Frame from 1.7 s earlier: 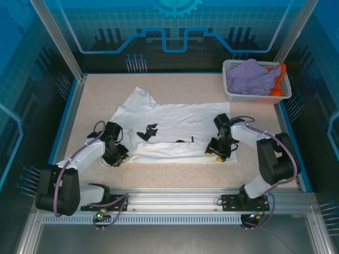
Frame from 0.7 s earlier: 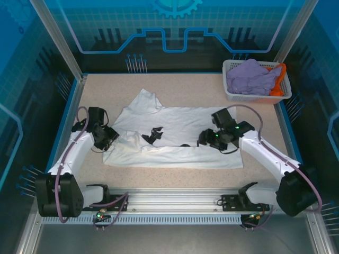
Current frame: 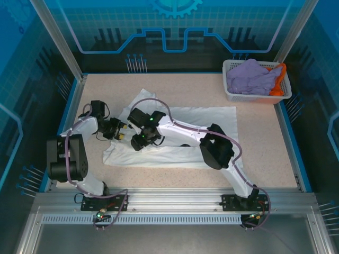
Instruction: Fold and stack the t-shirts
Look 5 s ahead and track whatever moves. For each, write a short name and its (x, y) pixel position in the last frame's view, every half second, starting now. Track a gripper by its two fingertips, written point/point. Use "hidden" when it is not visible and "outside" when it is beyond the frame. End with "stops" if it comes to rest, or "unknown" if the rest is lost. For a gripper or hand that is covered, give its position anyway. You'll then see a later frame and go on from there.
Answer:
robot's left gripper: (123, 135)/(126, 129) (126, 138)/(129, 131) (127, 137)/(129, 134) (127, 135)/(129, 131) (126, 137)/(129, 133) (127, 139)/(130, 135) (129, 138)/(129, 137) (129, 138)/(129, 137) (128, 133)/(128, 133) (127, 138)/(130, 134) (127, 140)/(133, 133)
robot's right gripper: (137, 147)/(145, 142) (143, 151)/(149, 147) (143, 149)/(147, 147) (147, 147)/(150, 145) (148, 142)/(152, 141) (145, 142)/(152, 141) (138, 145)/(145, 142) (143, 148)/(147, 147) (148, 145)/(149, 145) (151, 137)/(152, 137) (159, 137)/(160, 137)

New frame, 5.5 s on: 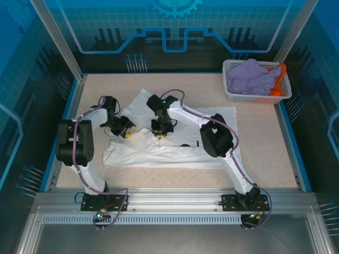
white t-shirt with black print: (172, 135) (172, 135) (172, 134) (172, 134) (169, 134) (167, 134) (167, 136) (168, 139) (168, 142) (167, 146) (167, 148)
robot's left gripper: (131, 134)/(134, 130) (133, 126)/(133, 126) (126, 128)/(133, 118) (128, 123)/(132, 119) (127, 145)/(134, 138) (127, 140)/(136, 132) (125, 167)/(133, 159) (119, 175)/(129, 165) (132, 158)/(137, 155) (127, 170)/(133, 166) (126, 143)/(138, 137)
robot's right gripper: (158, 137)/(159, 137) (160, 136)/(162, 136) (167, 131)/(169, 132) (151, 131)/(154, 131) (157, 129)/(162, 130) (175, 136)/(184, 137) (200, 164)/(208, 166) (201, 167)/(210, 169) (205, 163)/(210, 165) (204, 172)/(209, 174) (199, 155)/(209, 158)

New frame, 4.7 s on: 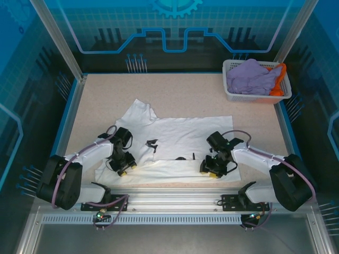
robot's left gripper: (125, 173)/(132, 169) (126, 111)/(138, 104) (132, 98)/(140, 94) (133, 98)/(140, 96) (135, 100)/(139, 99) (135, 100)/(136, 100) (137, 97)/(137, 97) stops
robot's right gripper: (203, 173)/(210, 175) (203, 136)/(215, 140) (218, 118)/(230, 123) (218, 118)/(229, 123) (216, 116)/(227, 121) (226, 113)/(237, 119) (230, 114)/(239, 119) (232, 109)/(237, 113) (231, 115)/(236, 118) (231, 112)/(235, 116) (229, 114)/(233, 118)

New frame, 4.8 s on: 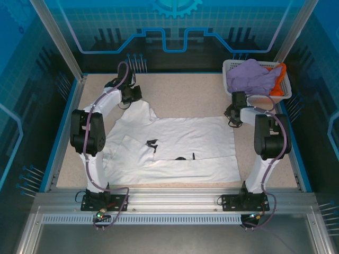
white t-shirt with black print: (167, 148) (167, 148) (167, 148) (167, 148) (168, 151) (169, 154) (169, 158) (169, 158) (168, 157) (168, 156) (165, 154)
robot's left gripper: (137, 97)/(137, 97) (138, 96)/(138, 96) (137, 98)/(138, 98) (137, 97)/(137, 97) (128, 114)/(129, 114) (116, 140)/(116, 139) (105, 153)/(106, 151) (101, 146)/(107, 141) (124, 136)/(126, 134) (111, 134)/(115, 132) (111, 114)/(117, 110)
robot's right gripper: (229, 114)/(233, 118) (230, 115)/(232, 117) (230, 115)/(230, 115) (227, 115)/(227, 115) (229, 113)/(229, 113) (234, 128)/(234, 128) (237, 133)/(238, 134) (233, 131)/(239, 136) (214, 133)/(220, 136) (219, 130)/(226, 137) (191, 113)/(201, 116)

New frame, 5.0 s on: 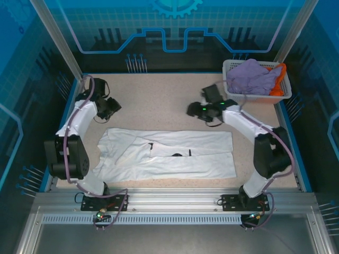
robot's left gripper: (112, 114)/(118, 110) (125, 136)/(129, 132) (126, 133)/(129, 130) (126, 133)/(129, 130) (125, 133)/(129, 130) (125, 134)/(129, 130) (125, 133)/(129, 129) (124, 133)/(129, 128) (137, 138)/(141, 136) (139, 149)/(146, 145) (126, 128)/(132, 124)
robot's right gripper: (189, 113)/(199, 116) (139, 130)/(146, 129) (135, 135)/(142, 135) (136, 137)/(140, 136) (137, 138)/(138, 138) (138, 145)/(139, 144) (144, 151)/(146, 149) (156, 155)/(161, 152) (202, 129)/(208, 131) (220, 133)/(226, 138) (219, 131)/(225, 136)

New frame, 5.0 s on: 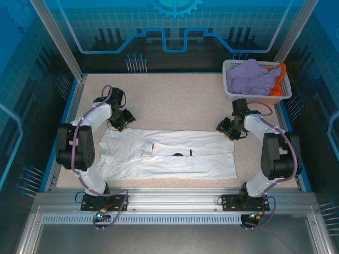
white t-shirt with black print: (166, 154) (163, 144) (165, 133) (165, 133) (167, 130) stops
robot's left gripper: (126, 128)/(132, 123) (128, 119)/(132, 115) (140, 93)/(149, 87) (133, 95)/(138, 91) (132, 107)/(138, 104) (153, 96)/(160, 91) (128, 78)/(136, 71) (130, 114)/(137, 109) (139, 100)/(146, 95) (140, 98)/(151, 92) (140, 90)/(147, 88)
robot's right gripper: (219, 131)/(225, 136) (219, 135)/(225, 141) (217, 143)/(223, 149) (199, 134)/(207, 137) (183, 152)/(190, 153) (163, 161)/(172, 161) (144, 149)/(153, 147) (188, 147)/(197, 148) (190, 155)/(199, 160) (177, 157)/(187, 160) (169, 151)/(173, 152)

